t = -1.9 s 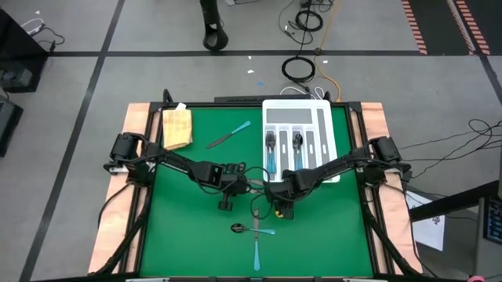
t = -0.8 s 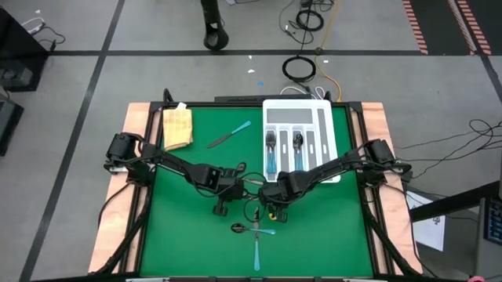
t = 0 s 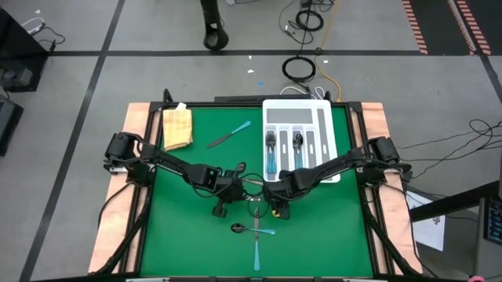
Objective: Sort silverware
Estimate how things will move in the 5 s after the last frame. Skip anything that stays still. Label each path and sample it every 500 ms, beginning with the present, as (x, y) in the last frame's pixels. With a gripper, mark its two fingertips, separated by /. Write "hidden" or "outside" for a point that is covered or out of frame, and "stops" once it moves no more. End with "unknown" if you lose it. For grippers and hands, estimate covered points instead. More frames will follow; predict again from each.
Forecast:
teal-handled knife: (256, 199) (257, 197) (259, 204) (261, 204) (261, 204) (262, 204) (263, 203) (264, 200) (266, 195) (266, 213) (271, 175)
robot's left gripper: (234, 200)/(234, 200) (235, 199)/(235, 199) (234, 192)/(234, 192) (233, 187)/(233, 187) (244, 200)/(243, 201) (248, 196)/(248, 200) (249, 196)/(249, 200) (250, 195)/(250, 199) (252, 185)/(252, 189) (244, 170)/(245, 175) (242, 167)/(242, 172)
robot's right gripper: (279, 206)/(280, 197) (282, 204)/(282, 204) (279, 211)/(279, 211) (271, 204)/(271, 204) (279, 207)/(284, 202) (275, 208)/(280, 198) (278, 205)/(283, 195) (279, 201)/(282, 197) (277, 203)/(278, 202) (272, 214)/(272, 214) (279, 187)/(279, 187)

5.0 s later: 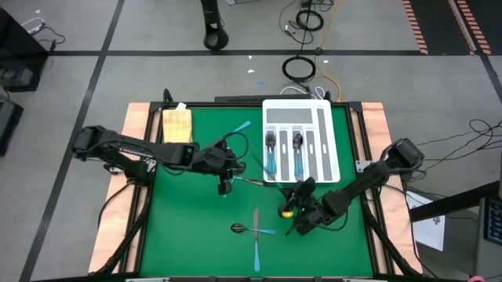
teal-handled knife: (271, 175) (285, 158) (292, 152) (288, 153) (283, 155) stops
teal-handled knife: (229, 135) (229, 135) (229, 135) (229, 135) (229, 135) (229, 135) (229, 135) (229, 135) (231, 136) (227, 142) (225, 145)
robot's left gripper: (242, 167)/(242, 172) (241, 164)/(242, 168) (241, 164)/(241, 169) (241, 164)/(241, 169) (241, 164)/(241, 168) (230, 158)/(231, 162) (233, 127)/(236, 132) (229, 130)/(235, 137) (231, 141)/(232, 141) (229, 144)/(229, 144) (219, 143)/(219, 143)
robot's right gripper: (279, 187)/(279, 187) (294, 160)/(294, 160) (295, 157)/(295, 157) (290, 160)/(290, 160) (282, 164)/(288, 163) (259, 163)/(265, 156) (266, 168)/(271, 158) (290, 169)/(294, 160) (289, 179)/(292, 169) (291, 169)/(296, 158) (256, 148)/(257, 138)

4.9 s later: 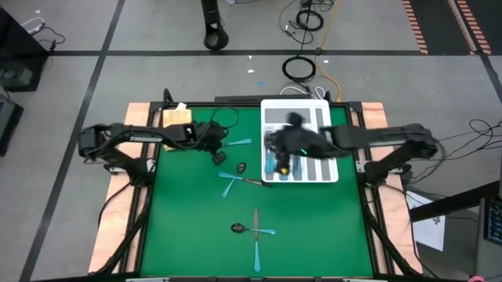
teal-handled knife: (225, 145) (224, 146) (225, 145) (226, 144) (227, 148) (228, 153) stops
robot's left gripper: (222, 144)/(222, 145) (210, 142)/(210, 142) (204, 146)/(205, 146) (204, 146)/(204, 146) (204, 146)/(204, 146) (203, 146)/(203, 146) (201, 149)/(202, 150) (200, 154)/(200, 155) (201, 154)/(201, 154) stops
robot's right gripper: (268, 146)/(272, 135) (235, 147)/(234, 138) (228, 144)/(228, 136) (233, 143)/(234, 137) (237, 143)/(237, 143) (234, 156)/(234, 156) (235, 157)/(235, 156) (244, 157)/(245, 149) (250, 164)/(251, 157) (251, 165)/(251, 165) (246, 164)/(246, 164)

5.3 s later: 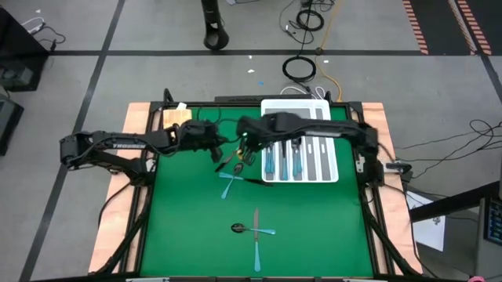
teal-handled knife: (233, 154) (234, 154) (234, 154) (234, 158) (228, 168) (221, 176) (219, 178) (218, 180) (217, 181) stops
teal-handled spoon: (232, 181) (232, 181) (232, 181) (232, 183) (232, 189) (233, 193) (233, 191) (233, 188) (253, 176) (273, 165) hidden
robot's left gripper: (227, 140)/(227, 141) (235, 149)/(235, 149) (228, 158)/(228, 158) (220, 172)/(220, 172) (215, 184)/(215, 184) (207, 201)/(207, 201) (200, 202)/(200, 203) (198, 204)/(199, 205) (202, 197)/(203, 197) (203, 196)/(203, 196) (209, 197)/(209, 197)
robot's right gripper: (248, 146)/(248, 146) (269, 134)/(269, 134) (269, 141)/(269, 141) (268, 146)/(268, 146) (264, 157)/(264, 157) (244, 191)/(242, 187) (237, 197)/(234, 190) (240, 190)/(239, 189) (236, 184)/(236, 184) (267, 155)/(267, 155) (302, 159)/(302, 159)

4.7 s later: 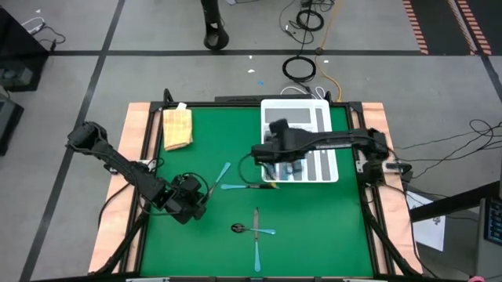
teal-handled spoon: (281, 160) hidden hidden hidden (297, 155) stops
robot's left gripper: (203, 195)/(204, 196) (221, 195)/(222, 196) (228, 189)/(229, 189) (228, 189)/(229, 189) (228, 183)/(229, 183) (229, 176)/(230, 177) (229, 179)/(230, 179) (229, 179)/(230, 179) (229, 179)/(229, 179) (229, 176)/(229, 177) (229, 174)/(229, 174)
robot's right gripper: (285, 143)/(285, 143) (316, 160)/(316, 160) (308, 149)/(308, 149) (306, 150)/(306, 150) (304, 151)/(300, 148) (294, 146)/(294, 138) (307, 156)/(309, 154) (310, 149)/(310, 149) (310, 143)/(310, 143) (307, 146)/(307, 146) (298, 139)/(298, 139)

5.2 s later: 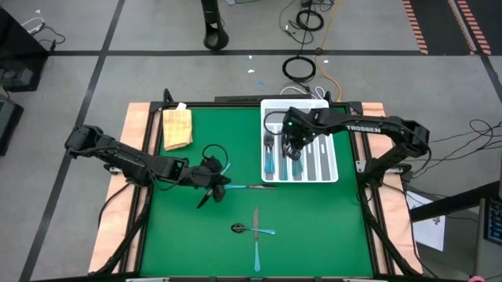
teal-handled knife: (249, 186) (249, 186) (249, 186) (249, 186) (249, 186) (249, 186) (248, 197) (242, 196) (236, 194) (230, 193) (230, 193)
robot's left gripper: (231, 180)/(231, 181) (238, 183)/(238, 184) (247, 187)/(247, 194) (242, 188)/(242, 196) (245, 185)/(245, 193) (247, 188)/(248, 194) (247, 200)/(247, 201) (235, 191)/(235, 191) (225, 189)/(226, 192) (217, 186)/(221, 196) (218, 187)/(223, 198)
robot's right gripper: (292, 144)/(292, 144) (293, 164)/(293, 164) (309, 173)/(309, 173) (310, 177)/(310, 177) (308, 181)/(308, 181) (301, 182)/(301, 182) (299, 185)/(299, 185) (297, 185)/(297, 185) stops

